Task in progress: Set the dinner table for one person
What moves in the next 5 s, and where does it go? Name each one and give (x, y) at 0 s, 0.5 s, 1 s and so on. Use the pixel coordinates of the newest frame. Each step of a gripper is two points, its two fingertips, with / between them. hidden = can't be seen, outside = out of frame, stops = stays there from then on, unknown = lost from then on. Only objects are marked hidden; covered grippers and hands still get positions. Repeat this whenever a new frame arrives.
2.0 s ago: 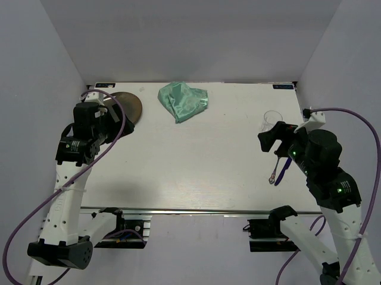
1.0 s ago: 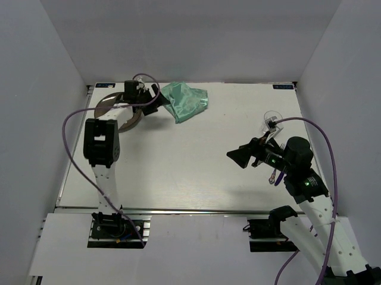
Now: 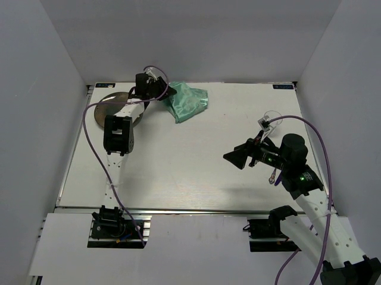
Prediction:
green satin placemat: (183, 102) (186, 104) (197, 130) (197, 131) (197, 131) (198, 132) (200, 134) (200, 134) (200, 134) (206, 111) (204, 110)
robot's left gripper: (173, 94)/(176, 92) (189, 99)/(189, 99) (198, 161)/(207, 166) (177, 148)/(194, 144) (171, 159)/(188, 152) (176, 151)/(192, 143) (182, 147)/(194, 141) (180, 144)/(189, 139) (183, 138)/(183, 138) (157, 96)/(157, 96) (132, 70)/(132, 70)
robot's right gripper: (224, 155)/(233, 148) (225, 146)/(237, 143) (233, 145)/(246, 148) (229, 146)/(242, 150) (227, 135)/(234, 139) (230, 137)/(230, 137) (230, 142)/(230, 142) (230, 143)/(230, 143) (231, 142)/(231, 142) (251, 107)/(251, 107) (270, 71)/(270, 71)

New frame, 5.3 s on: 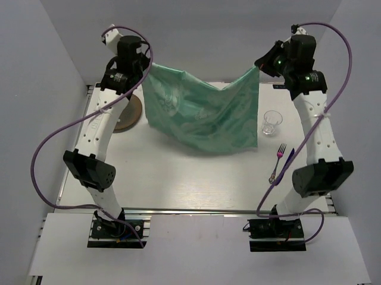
green satin placemat: (201, 111) (201, 84) (199, 130) (199, 139) stops
robot's left gripper: (141, 57)/(141, 57) (137, 74)/(137, 74) (137, 151)/(148, 140) (146, 138)/(160, 126) (149, 156)/(162, 144) (148, 159)/(161, 147) (136, 138)/(148, 123) (116, 143)/(119, 126) (115, 133)/(115, 123) (112, 128)/(112, 128) (114, 130)/(114, 130)
robot's right gripper: (256, 62)/(256, 62) (261, 75)/(261, 75) (252, 128)/(265, 134) (237, 130)/(252, 136) (234, 144)/(249, 149) (233, 140)/(248, 145) (226, 121)/(240, 125) (225, 146)/(229, 137) (224, 158)/(226, 149) (223, 155)/(226, 147) (224, 154)/(229, 146)

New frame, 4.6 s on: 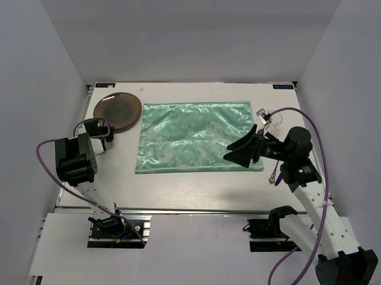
brown round plate: (117, 111) (120, 108) (147, 103) (185, 115) (201, 127) (201, 128) (200, 131) stops
clear drinking glass: (271, 122) (271, 122) (271, 122) (271, 122) (271, 122) (271, 122) (271, 122) (271, 122) (271, 123) (264, 113) (251, 106)
robot's left gripper: (113, 128)/(113, 128) (114, 130)/(114, 130) (124, 115)/(124, 115) (177, 130)/(177, 130) (181, 130)/(181, 130) (180, 137)/(180, 137) (170, 128)/(178, 118) (141, 134)/(154, 121) (129, 147)/(145, 135) (129, 150)/(146, 140) (126, 148)/(144, 140)
robot's right gripper: (223, 155)/(226, 147) (224, 155)/(229, 146) (224, 150)/(232, 145) (231, 137)/(243, 137) (233, 138)/(245, 137) (233, 139)/(245, 138) (231, 134)/(244, 136) (252, 108)/(268, 114) (257, 118)/(270, 122) (263, 111)/(263, 111) (238, 102)/(238, 102)

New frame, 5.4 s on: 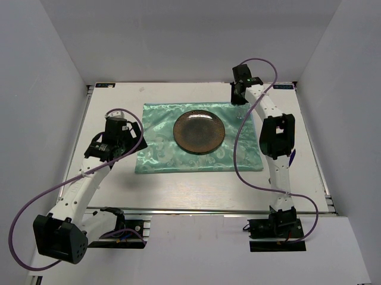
dark blue knife: (285, 167) hidden (285, 167) (285, 167) (285, 167) (285, 167) (286, 168) (284, 162) (260, 150) (245, 145) (244, 145)
robot's right gripper: (234, 105)/(237, 105) (243, 103)/(260, 107) (277, 156)/(291, 169) (281, 169)/(292, 179) (282, 169)/(292, 176) (281, 171)/(285, 174) (282, 171)/(284, 172) (281, 163)/(283, 164) (250, 150)/(252, 150) (246, 152)/(248, 152) (244, 150)/(246, 150)

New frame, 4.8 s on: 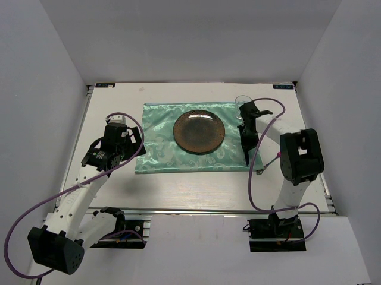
iridescent pink fork: (273, 160) (273, 160) (273, 160) (273, 160) (279, 152) (211, 125) (180, 126) (166, 138) (158, 143) stops
robot's left gripper: (123, 153)/(143, 148) (124, 154)/(143, 148) (123, 153)/(143, 148) (123, 153)/(143, 148) (123, 153)/(142, 148) (102, 159)/(120, 146) (91, 160)/(108, 144) (94, 159)/(111, 143) (95, 157)/(112, 142) (95, 157)/(112, 143) (93, 139)/(115, 129)
robot's right gripper: (245, 150)/(247, 150) (239, 150)/(250, 150) (259, 140)/(276, 148) (271, 159)/(277, 164) (282, 158)/(282, 158) (214, 116)/(214, 116) (163, 137)/(163, 137) (161, 144)/(161, 144) (158, 143)/(158, 143) (147, 140)/(164, 141) (227, 129)/(249, 128)

